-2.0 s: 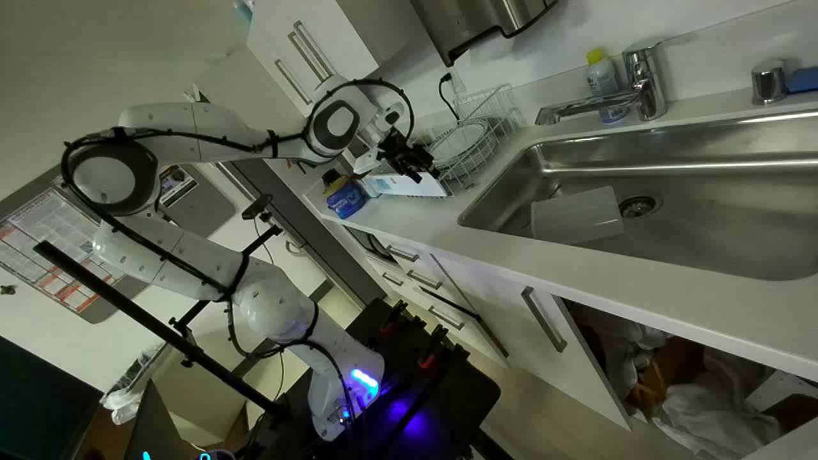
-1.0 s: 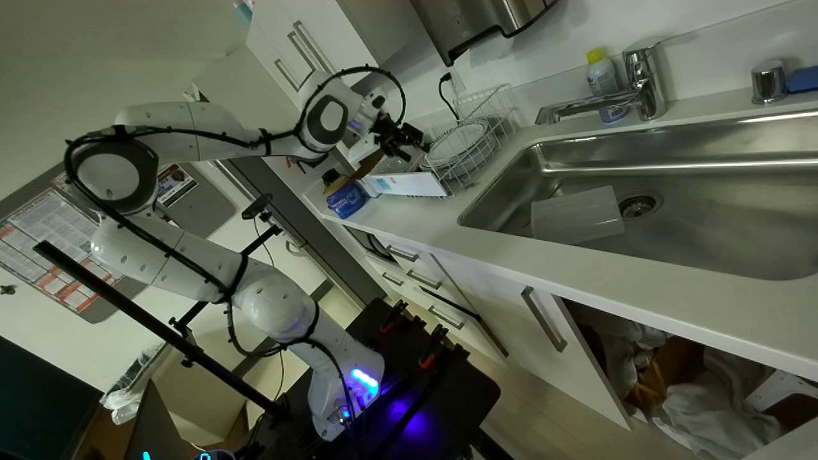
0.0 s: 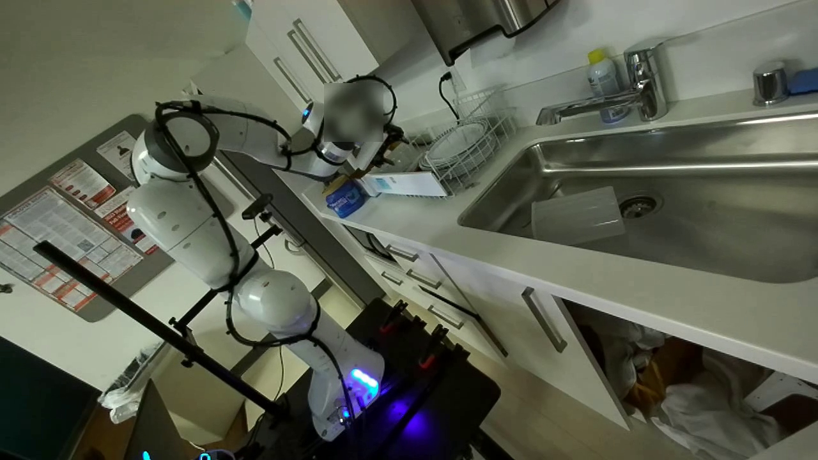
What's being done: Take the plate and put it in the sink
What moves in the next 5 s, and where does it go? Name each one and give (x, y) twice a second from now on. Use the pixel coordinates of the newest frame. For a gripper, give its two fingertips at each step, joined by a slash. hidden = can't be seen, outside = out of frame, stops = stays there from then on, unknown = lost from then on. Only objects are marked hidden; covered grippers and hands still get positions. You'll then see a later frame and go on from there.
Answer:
gripper: (407, 143)/(393, 162) (408, 142)/(395, 162) (409, 144)/(400, 166) (413, 145)/(407, 167) (422, 143)/(417, 166) (432, 145)/(427, 167) (430, 140)/(427, 163) (428, 134)/(425, 157) (428, 136)/(425, 159) (429, 139)/(424, 162) (434, 140)/(429, 163)

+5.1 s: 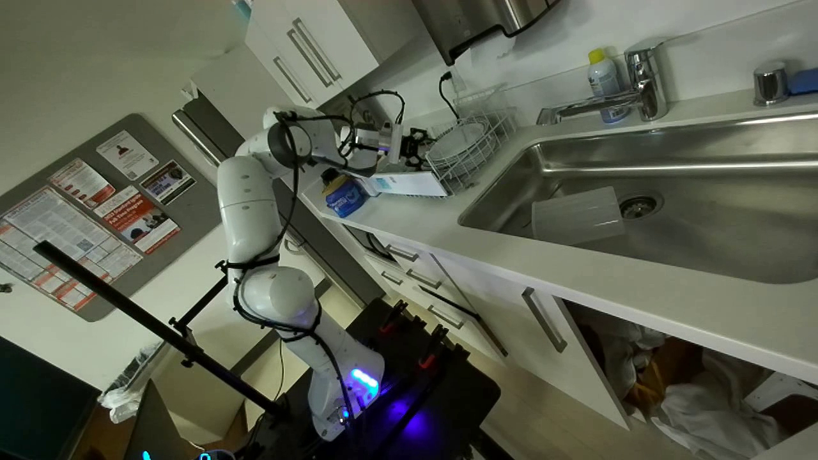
white plate with patterned rim: (458, 142) (460, 138) (459, 134) (450, 126) (443, 118) (435, 110) (432, 107) (440, 114) (448, 118) (456, 120) (484, 115)
gripper: (435, 141)/(431, 161) (435, 148)/(434, 155) (432, 145)/(432, 147) (423, 136)/(423, 138) (409, 126)/(409, 129) (400, 119)/(401, 122) (403, 122)/(403, 125) (406, 132)/(407, 135) (402, 136)/(402, 139) (413, 139)/(413, 142) (433, 136)/(434, 140)

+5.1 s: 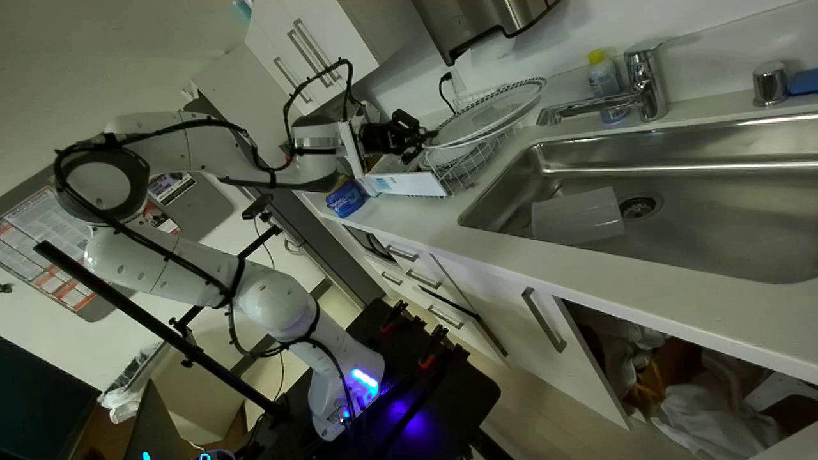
white plate with patterned rim: (488, 114) (527, 125) (564, 145) (571, 154) (587, 181) (616, 175) (649, 180) (672, 185) (678, 194) (675, 209) (702, 197)
gripper: (437, 135)/(437, 139) (470, 144)/(470, 148) (499, 164)/(499, 168) (503, 170)/(502, 174) (519, 192)/(518, 195) (543, 188)/(542, 192) (573, 191)/(572, 195) (600, 192)/(598, 196) (604, 201)/(602, 205) (605, 216)/(603, 219) (628, 203)/(627, 207)

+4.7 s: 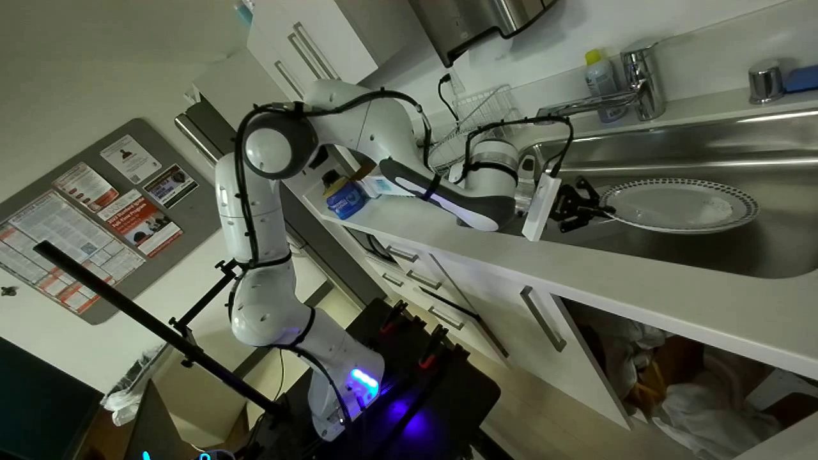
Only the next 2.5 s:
white plate with patterned rim: (679, 206) (714, 194) (739, 204) stops
gripper: (610, 212)/(609, 216) (638, 203)/(636, 207) (660, 211)/(658, 215) (673, 191)/(664, 209) (677, 167)/(654, 207) (667, 171)/(637, 211)

